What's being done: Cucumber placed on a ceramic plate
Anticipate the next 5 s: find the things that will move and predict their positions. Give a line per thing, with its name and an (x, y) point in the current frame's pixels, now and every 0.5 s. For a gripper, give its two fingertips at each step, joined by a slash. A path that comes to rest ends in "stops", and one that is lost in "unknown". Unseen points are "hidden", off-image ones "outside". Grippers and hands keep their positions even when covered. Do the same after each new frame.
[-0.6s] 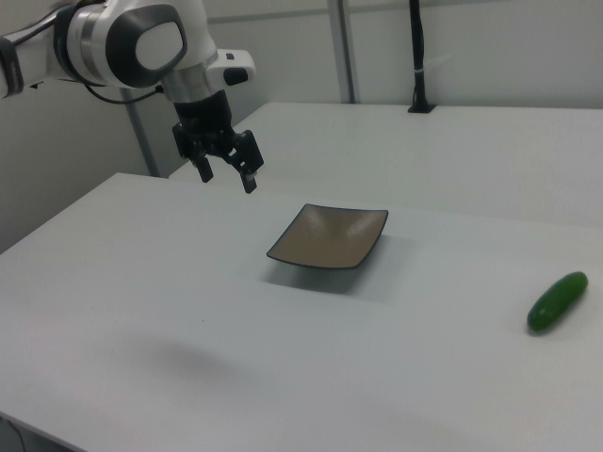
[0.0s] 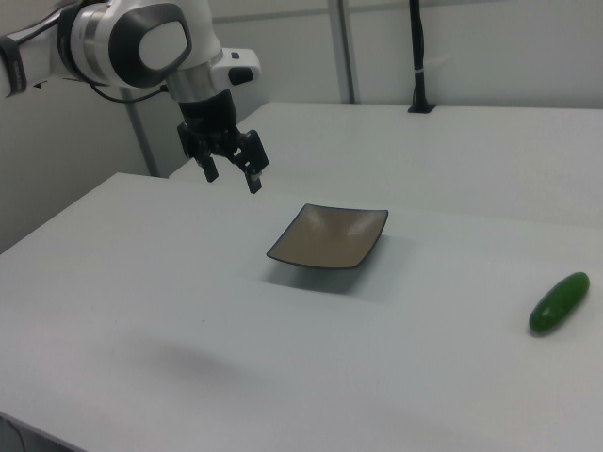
green cucumber: (559, 303) (562, 304) (564, 305) (564, 305) (564, 305) (564, 304) (566, 304) (559, 298) (490, 255) (421, 212) (365, 187)
gripper: (256, 190)/(216, 180) (273, 201)/(234, 190) (384, 203)/(345, 188) (497, 227)/(455, 209) (559, 263)/(515, 242) (580, 305)/(537, 283) (583, 321)/(541, 300) (574, 318)/(552, 308) (567, 276)/(545, 267) (470, 207)/(449, 201) (350, 191)/(332, 187)

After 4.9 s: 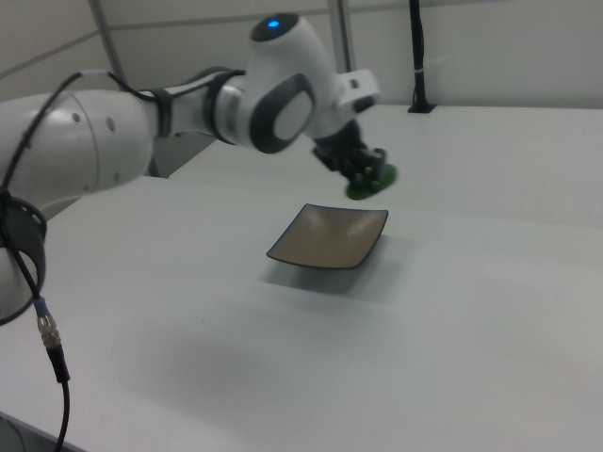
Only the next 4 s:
green cucumber: (371, 182) (350, 200) (328, 218) (328, 224) (332, 229) (339, 236) stops
gripper: (377, 189)/(358, 185) (330, 204)/(313, 200) (332, 227)/(315, 222) (333, 235)/(317, 230) (337, 239)/(311, 231) (338, 225)/(304, 215) (287, 187)/(249, 176) (202, 190)/(162, 177) (216, 187)/(174, 176)

